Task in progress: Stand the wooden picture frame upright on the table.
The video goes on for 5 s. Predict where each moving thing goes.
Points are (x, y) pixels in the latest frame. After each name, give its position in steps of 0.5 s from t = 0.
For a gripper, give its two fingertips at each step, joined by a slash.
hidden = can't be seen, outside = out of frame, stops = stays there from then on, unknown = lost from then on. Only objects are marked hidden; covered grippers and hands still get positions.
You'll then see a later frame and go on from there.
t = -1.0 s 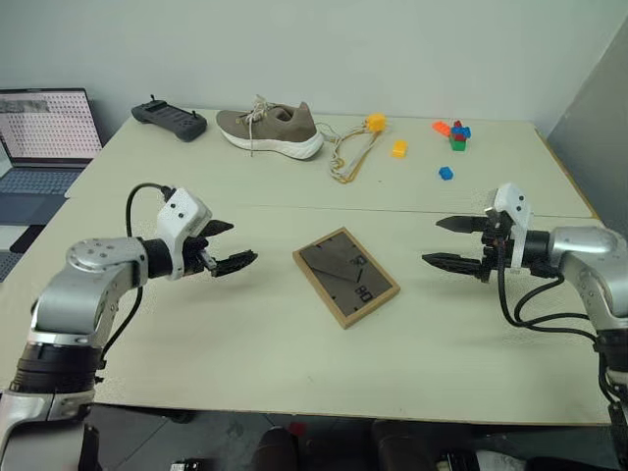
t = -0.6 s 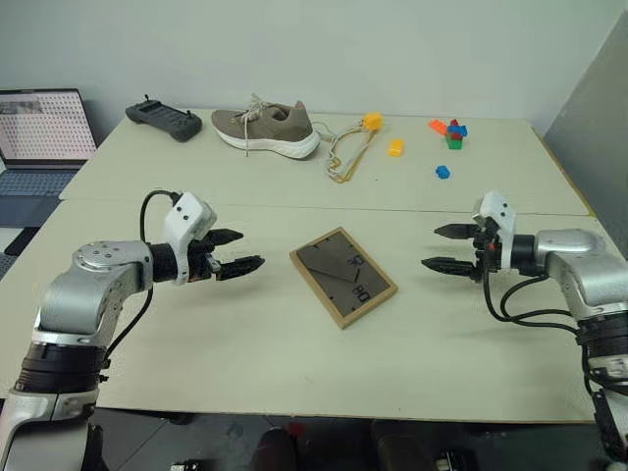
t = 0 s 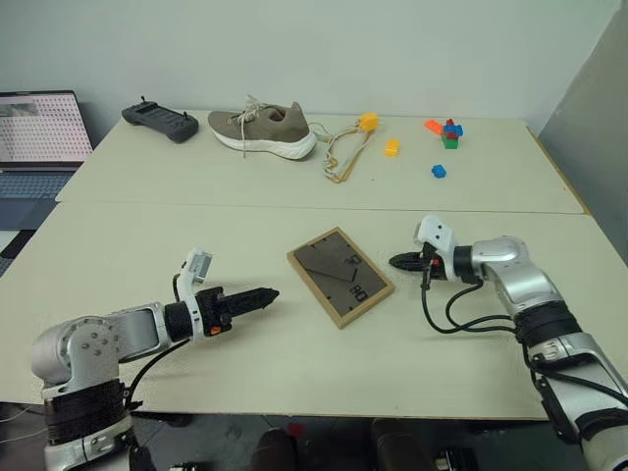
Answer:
wooden picture frame: (341, 278) (339, 278) (318, 291) (321, 288) (314, 249) (319, 244) (322, 248) (326, 252) (331, 254) (339, 259) (347, 258)
left gripper: (274, 295)/(280, 292) (303, 308)/(309, 302) (325, 305)/(332, 297) (325, 318)/(330, 315) (314, 287)/(318, 284) (314, 285)/(318, 281) (316, 288)/(319, 285) (317, 291)/(321, 288) (320, 292)/(324, 288) (325, 295)/(331, 291) (324, 286)/(330, 271)
right gripper: (391, 260)/(389, 262) (373, 260)/(371, 263) (350, 272)/(348, 274) (372, 253)/(370, 255) (375, 209)/(371, 219) (373, 212)/(367, 234) (380, 218)/(372, 250) (387, 225)/(376, 266) (397, 214)/(390, 249) (377, 219)/(377, 238) (365, 219)/(370, 226)

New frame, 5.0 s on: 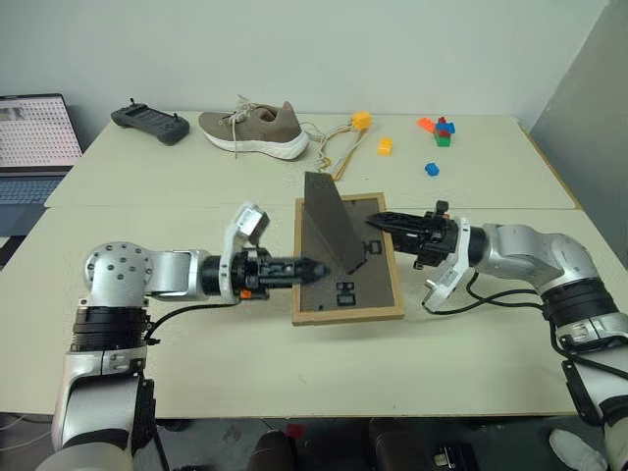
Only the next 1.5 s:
wooden picture frame: (347, 258) (347, 246) (347, 234) (349, 227)
left gripper: (324, 286)/(330, 271) (303, 265)/(318, 267) (282, 245)/(307, 263) (274, 236)/(302, 261)
right gripper: (365, 219)/(370, 226) (362, 233)/(363, 243) (359, 247)/(355, 260) (359, 250)/(352, 269)

